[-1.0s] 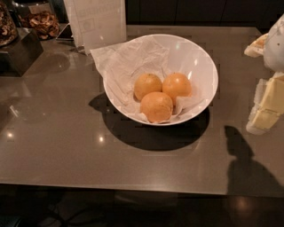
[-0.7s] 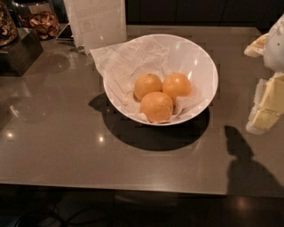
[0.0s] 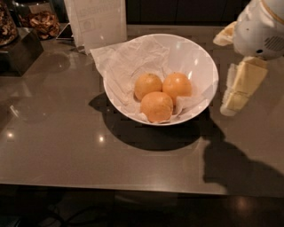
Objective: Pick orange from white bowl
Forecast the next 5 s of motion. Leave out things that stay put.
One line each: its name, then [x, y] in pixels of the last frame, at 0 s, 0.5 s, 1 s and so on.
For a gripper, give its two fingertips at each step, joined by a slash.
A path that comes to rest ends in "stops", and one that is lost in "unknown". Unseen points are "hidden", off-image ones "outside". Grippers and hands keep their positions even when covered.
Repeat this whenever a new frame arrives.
robot gripper: [227, 112]/[217, 41] [216, 103]/[203, 36] [210, 100]/[199, 35] [197, 91]/[185, 34] [186, 87]/[174, 36] [183, 85]/[173, 44] [182, 87]/[170, 42] [177, 87]/[166, 49] [172, 83]/[165, 60] [172, 84]/[166, 63] [173, 85]/[167, 65]

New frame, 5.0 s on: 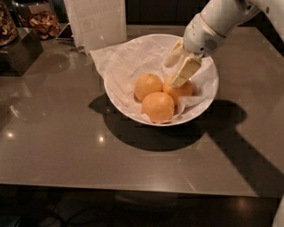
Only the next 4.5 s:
orange: [178, 88] [178, 88] [178, 88] [178, 88] [178, 88] [178, 87] [177, 87] [178, 86] [180, 82] [186, 65]
robot gripper: [173, 85]/[167, 65] [178, 89]/[171, 65] [183, 92]/[174, 63] [182, 92]/[174, 64] [181, 92]/[173, 66] [180, 100]/[172, 74] [179, 106]/[172, 80] [177, 102]/[172, 78] [177, 95]/[173, 70] [182, 81]/[179, 53]

